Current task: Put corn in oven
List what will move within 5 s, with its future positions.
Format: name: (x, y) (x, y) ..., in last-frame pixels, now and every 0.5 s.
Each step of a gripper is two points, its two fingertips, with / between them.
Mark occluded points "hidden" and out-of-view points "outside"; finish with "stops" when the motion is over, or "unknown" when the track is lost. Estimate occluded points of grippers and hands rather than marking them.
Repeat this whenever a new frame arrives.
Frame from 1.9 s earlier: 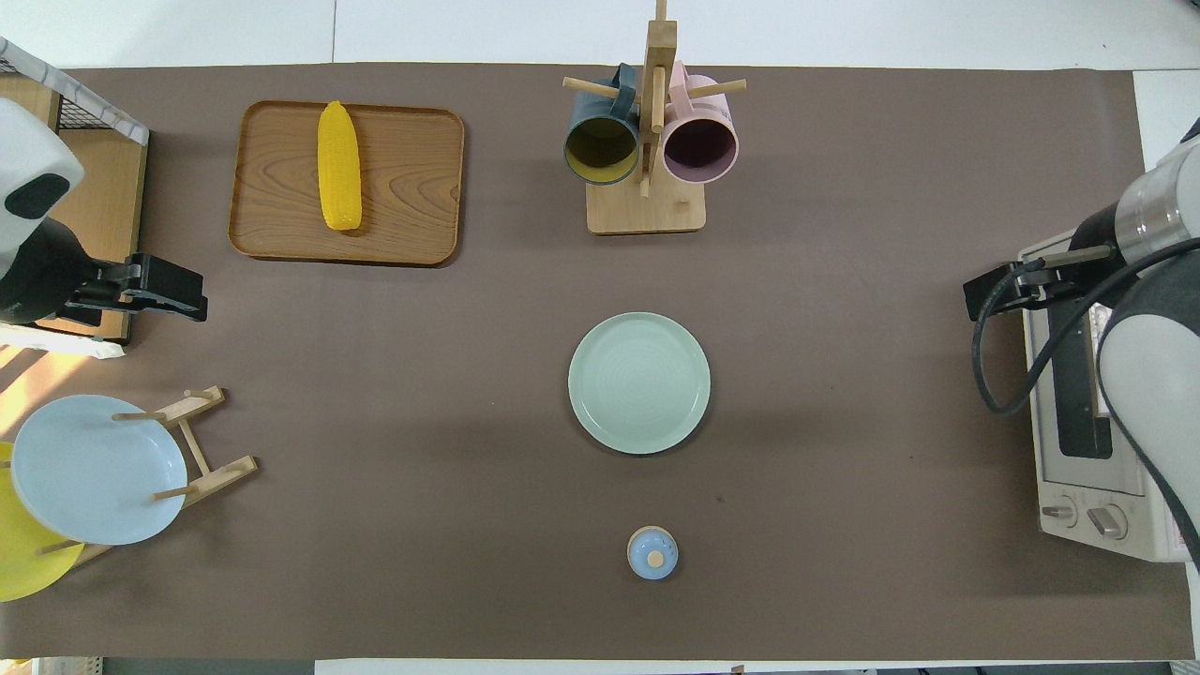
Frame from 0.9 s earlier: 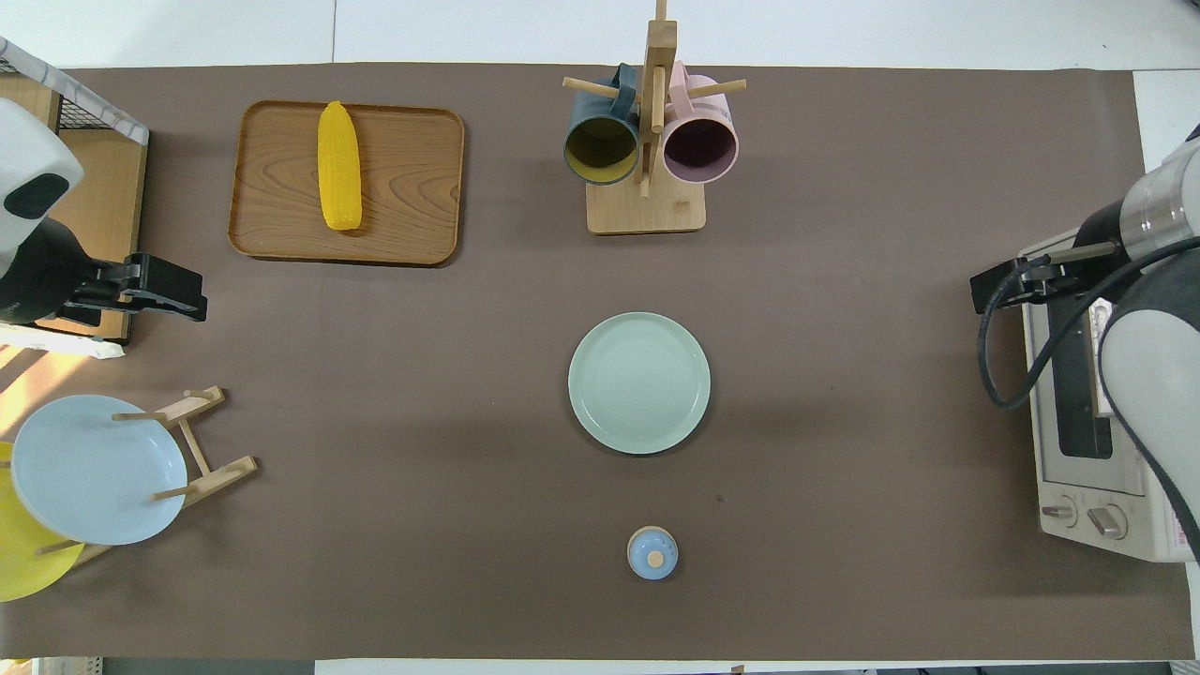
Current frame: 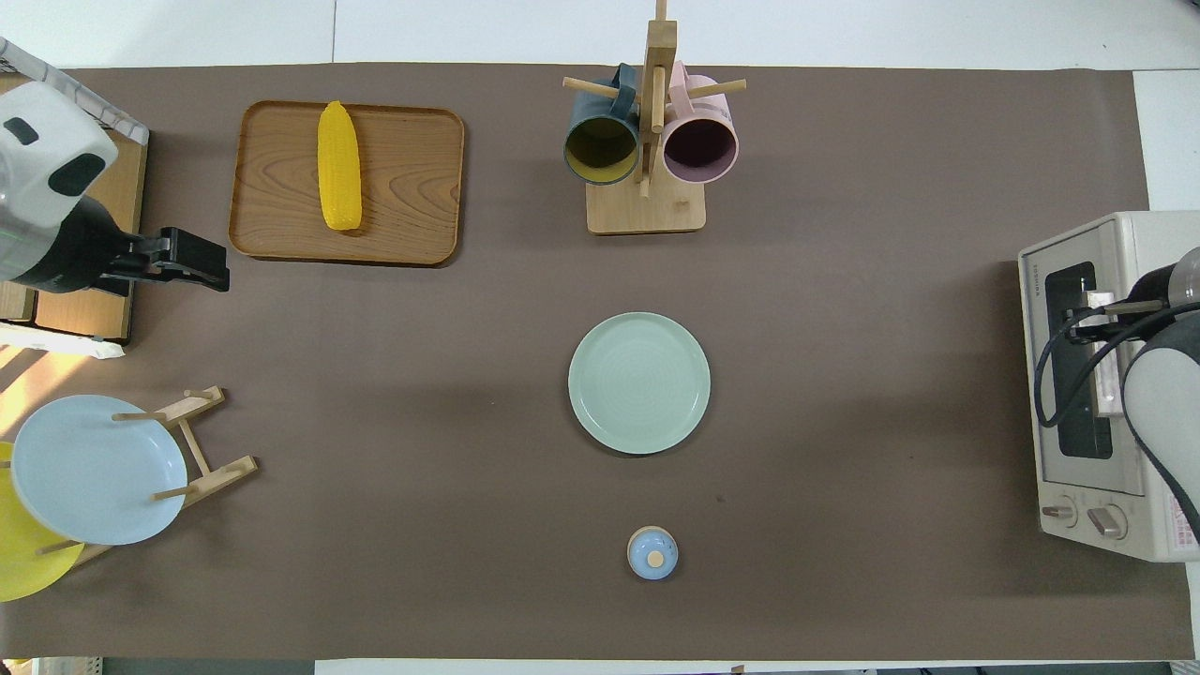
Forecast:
yellow corn cob: (339, 167) (339, 167) (339, 167) (339, 167) (339, 167) (339, 167) (343, 165) (331, 168) (450, 256) (579, 349) (634, 382)
toaster oven door: (1078, 354) (1078, 354) (1078, 354) (1078, 354) (1051, 358) (1021, 362) (985, 365) (972, 367) stops
robot's left gripper: (217, 277)/(122, 283) (285, 220)/(206, 226) (344, 178)/(276, 182) (362, 172)/(298, 173) (366, 179)/(308, 178) (362, 178)/(316, 177) (359, 178)/(323, 177) (349, 181)/(309, 185) (461, 279)/(417, 284) (613, 373)/(572, 376) (654, 397)/(616, 398)
robot's right gripper: (1074, 333)/(1073, 333) (1097, 338)/(1096, 338) (1112, 344)/(1111, 344) (1111, 344)/(1110, 344) (1058, 345)/(1057, 345) (985, 347)/(984, 347) (919, 345)/(918, 345) (900, 349)/(899, 349) (895, 348)/(895, 348) (904, 330)/(903, 330) (982, 315)/(936, 318)

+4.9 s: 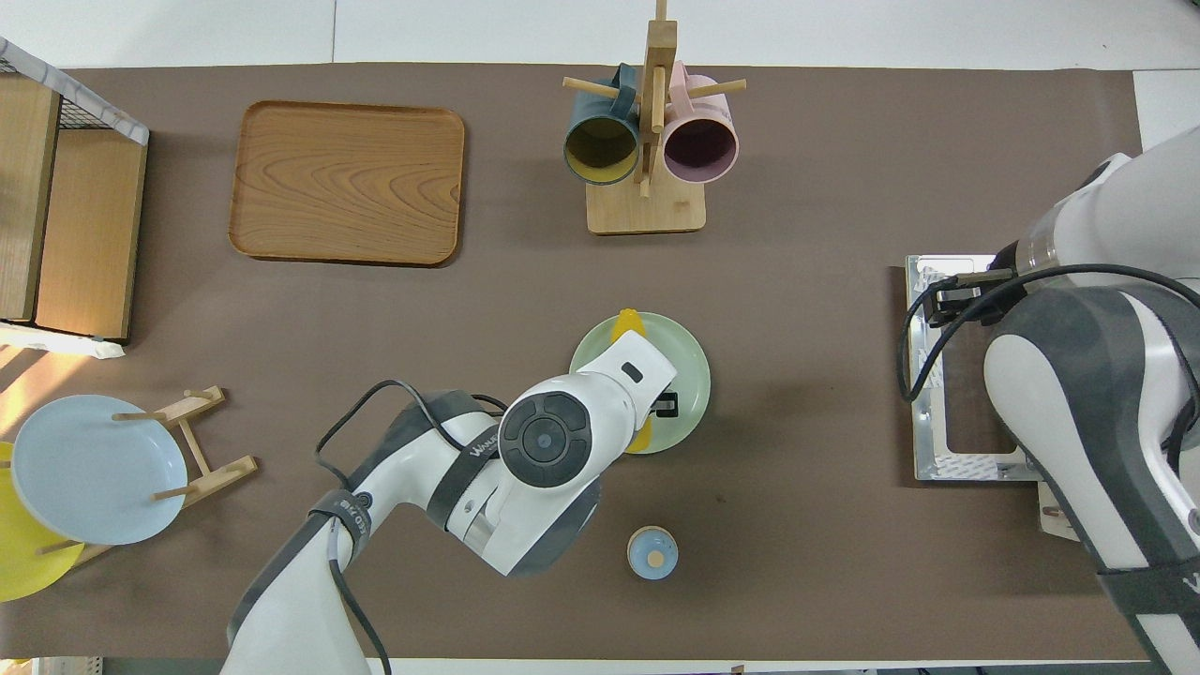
yellow corn cob: (634, 381) (637, 386) (637, 386) (637, 386) (637, 386) (637, 386) (648, 384) (734, 358) hidden hidden hidden
light green plate: (639, 383) (639, 383) (639, 383) (639, 383) (639, 383) (639, 383) (648, 382) (715, 362) hidden hidden hidden
robot's left gripper: (648, 393)/(610, 394) (659, 393)/(615, 395) (596, 325)/(523, 336) (382, 238)/(301, 252) (260, 266)/(174, 264) (236, 292)/(143, 291) (225, 296)/(129, 296) stops
robot's right gripper: (971, 317)/(937, 319) (1005, 312)/(925, 317) (994, 313)/(910, 318) (785, 333)/(703, 335) (616, 358)/(546, 358) (597, 378)/(555, 378) (587, 387)/(579, 387) (627, 369)/(625, 370) (820, 333)/(818, 333) (966, 353)/(964, 353) (1017, 367)/(1014, 367)

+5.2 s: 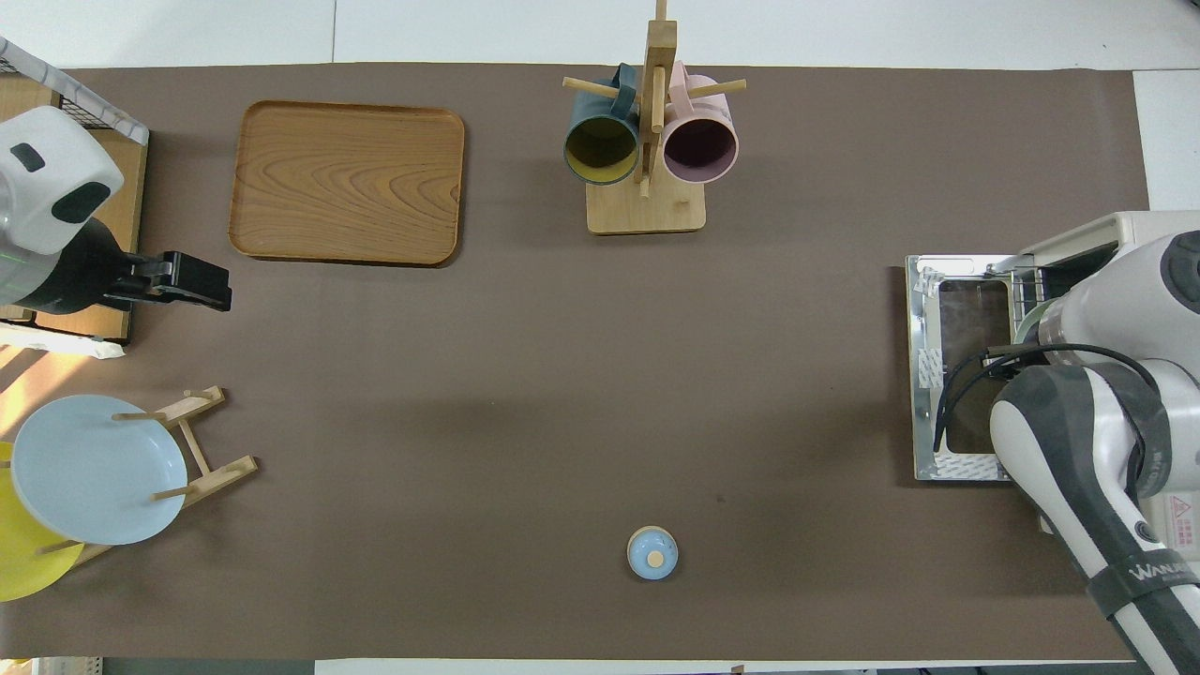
toaster oven door: (971, 367) (971, 367) (971, 367) (971, 367) (971, 367) (971, 367) (971, 367) (971, 367) (971, 367) (972, 367) (1015, 361)
robot's right gripper: (1018, 372)/(1016, 372) (1016, 379)/(1006, 380) (1033, 371)/(991, 374) (969, 344)/(945, 347) (876, 353)/(875, 353) (888, 365)/(887, 365) (889, 370)/(888, 370) (894, 371)/(893, 371) (900, 372)/(899, 372) (903, 371)/(903, 371) (954, 356)/(954, 356)

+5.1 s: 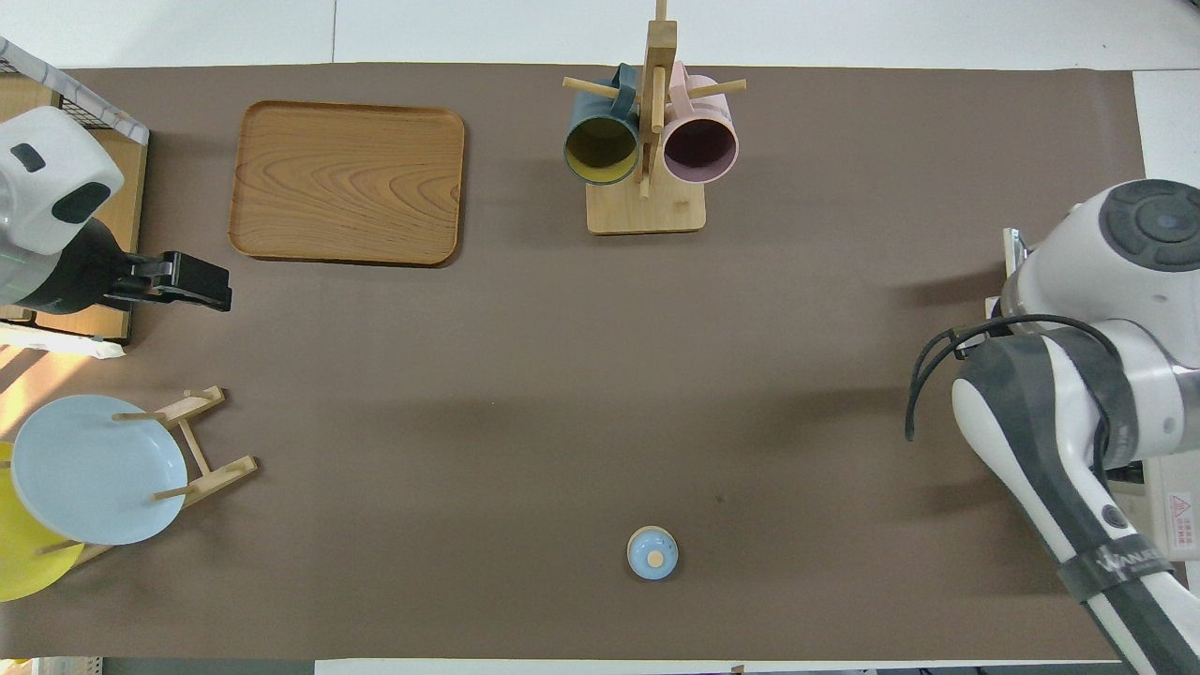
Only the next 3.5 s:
toaster oven door: (1024, 360) (1071, 356) stops
robot's right gripper: (980, 353)/(979, 353) (1081, 348)/(1080, 348) (1112, 358)/(1111, 358) (1071, 333)/(1009, 351) (1064, 313)/(971, 333) (1059, 306)/(966, 324) (1056, 305)/(962, 322) (1075, 295)/(978, 311)

